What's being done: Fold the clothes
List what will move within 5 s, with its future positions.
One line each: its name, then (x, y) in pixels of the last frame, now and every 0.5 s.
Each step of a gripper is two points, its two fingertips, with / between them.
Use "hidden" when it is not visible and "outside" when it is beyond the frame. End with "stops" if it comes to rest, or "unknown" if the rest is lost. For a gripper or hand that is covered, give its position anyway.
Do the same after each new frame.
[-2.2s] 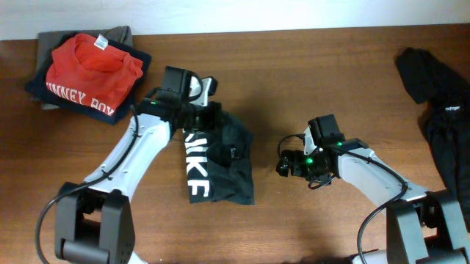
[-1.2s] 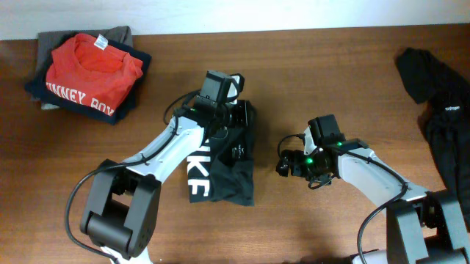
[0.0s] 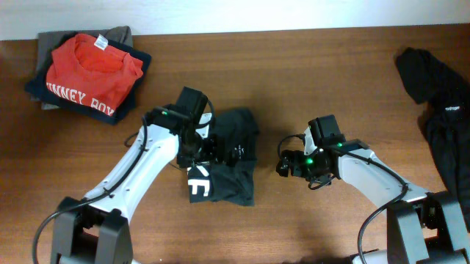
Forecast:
robot's left gripper: (201, 161)/(226, 158) (220, 165)/(232, 164) (242, 174)/(252, 174) (247, 175)/(263, 177) (199, 154)/(233, 152) (188, 165)/(220, 162) (190, 169)/(221, 167) (189, 169)/(222, 166) (187, 172)/(221, 169) (180, 143)/(216, 140) (157, 140)/(193, 135)
robot's right gripper: (278, 170)/(307, 176) (278, 170)/(307, 176) (278, 170)/(307, 176) (279, 170)/(307, 176) (280, 178)/(296, 183) (274, 185)/(275, 185) (259, 186)/(259, 186) (261, 198)/(261, 198) (279, 196)/(279, 196) (271, 188)/(300, 193) (285, 172)/(313, 180)

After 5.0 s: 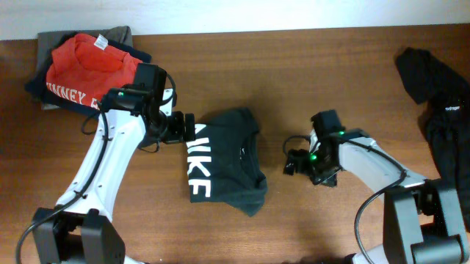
dark Nike T-shirt: (226, 161) (226, 161) (226, 161) (230, 161) (233, 161) (234, 161) (234, 161) (236, 162) (240, 163) (245, 165) (238, 148)
robot's left gripper: (157, 140)/(193, 135) (159, 154)/(193, 150) (159, 154)/(193, 150) (159, 154)/(193, 150) (159, 154)/(193, 150) (170, 157)/(203, 152) (184, 164)/(213, 160) (188, 167)/(216, 162) (204, 157)/(227, 152) (217, 158)/(225, 155) (220, 155)/(222, 154)
robot's right gripper: (285, 172)/(313, 180) (264, 158)/(273, 158) (253, 167)/(258, 167) (262, 166)/(262, 166) (264, 161)/(285, 163) (302, 127)/(336, 134) (356, 123)/(388, 142) stops

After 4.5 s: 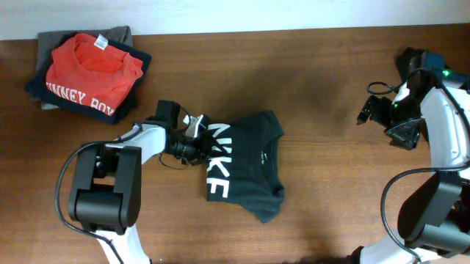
dark Nike T-shirt: (245, 165) (238, 148) (225, 121) (198, 87) (170, 68) (149, 58) (130, 53) (115, 59) (99, 64) (90, 67) (88, 67)
robot's left gripper: (217, 158)/(225, 155) (220, 155)/(222, 154) (199, 106)/(201, 106) (177, 79)/(179, 79) (148, 64)/(150, 64) (131, 48)/(134, 48) (110, 48)/(113, 47) (83, 60)/(86, 59) (60, 77)/(62, 75) (48, 97)/(70, 72) (27, 48)/(27, 48)

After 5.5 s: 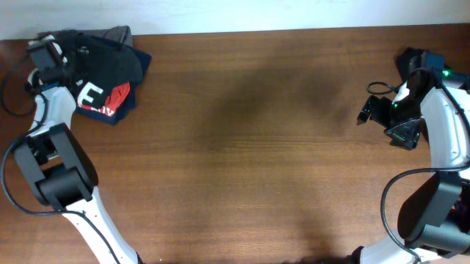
robot's left gripper: (68, 62)/(68, 62) (61, 47)/(62, 47) (91, 51)/(94, 50) (85, 62)/(113, 53) (55, 94)/(100, 81) (98, 166)/(147, 171) (117, 252)/(170, 262) (115, 216)/(167, 231) (126, 175)/(167, 184) (116, 169)/(156, 167) (121, 168)/(161, 168)

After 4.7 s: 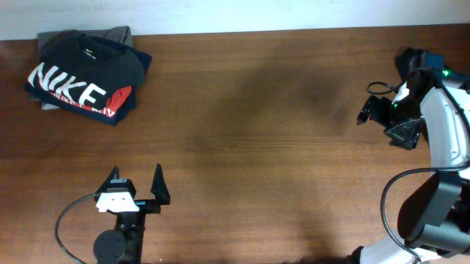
robot's right gripper: (359, 123)/(390, 142) (359, 123)/(390, 142) (359, 123)/(390, 142) (359, 123)/(390, 142) (368, 114)/(402, 134) (407, 132)/(452, 155) (376, 164)/(420, 171) (334, 159)/(369, 156) (333, 158)/(368, 155) (330, 157)/(364, 153) (319, 164)/(356, 157)

